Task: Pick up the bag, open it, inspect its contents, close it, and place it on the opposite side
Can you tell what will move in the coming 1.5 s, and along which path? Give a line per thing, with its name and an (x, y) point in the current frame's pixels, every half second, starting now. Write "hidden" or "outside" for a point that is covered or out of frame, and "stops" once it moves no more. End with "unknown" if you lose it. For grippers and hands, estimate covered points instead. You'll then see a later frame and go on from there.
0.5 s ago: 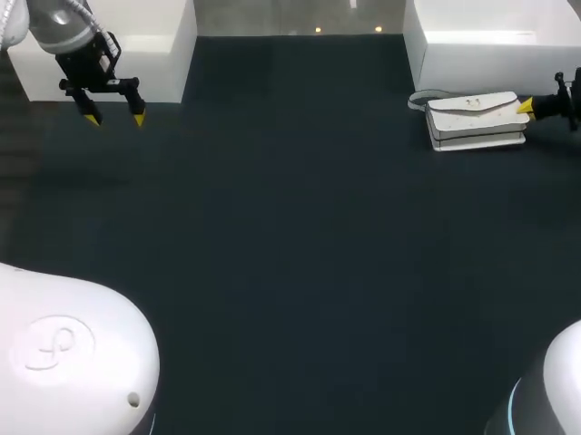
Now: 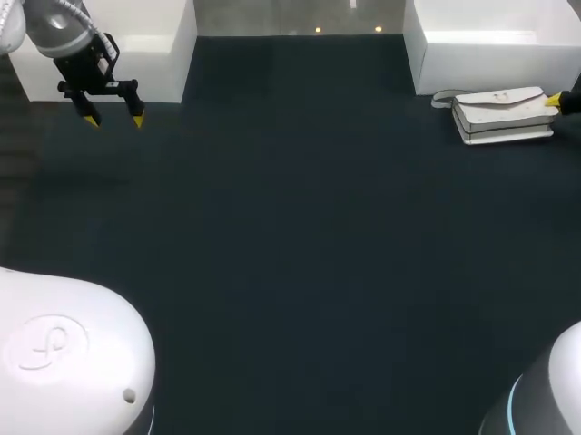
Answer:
robot's right gripper: (552, 105) (553, 106) (570, 98) (559, 98)

